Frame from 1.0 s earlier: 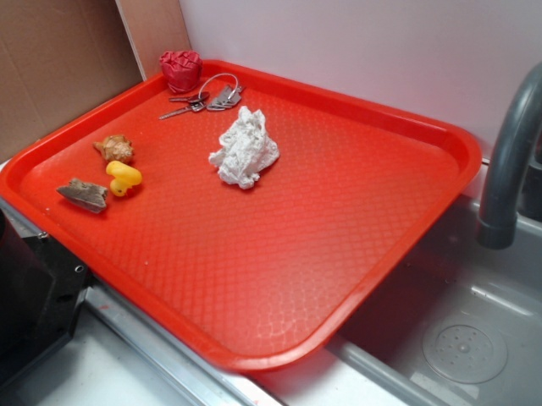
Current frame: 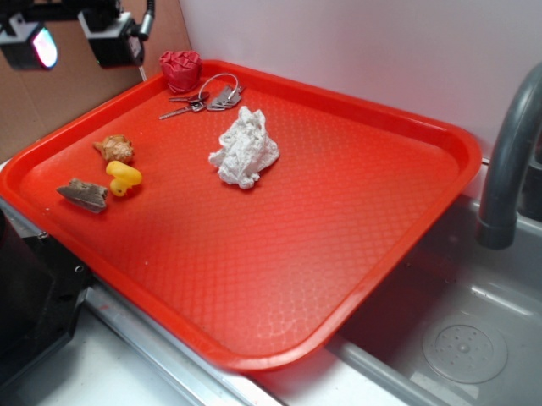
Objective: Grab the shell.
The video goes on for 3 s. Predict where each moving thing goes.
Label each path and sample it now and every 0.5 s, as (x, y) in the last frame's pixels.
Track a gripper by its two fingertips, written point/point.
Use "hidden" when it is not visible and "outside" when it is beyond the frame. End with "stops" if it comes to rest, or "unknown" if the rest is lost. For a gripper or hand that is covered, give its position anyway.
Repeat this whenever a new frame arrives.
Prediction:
brown spiral shell: (115, 149) (115, 149) (115, 149) (120, 149) (109, 144) (76, 85) (83, 18)
robot's right gripper: (53, 63)/(122, 59) (63, 128)/(124, 110) (63, 127)/(124, 109) (98, 155)/(155, 139) (114, 163)/(159, 152) (51, 116)/(104, 111) (85, 32)/(137, 31)

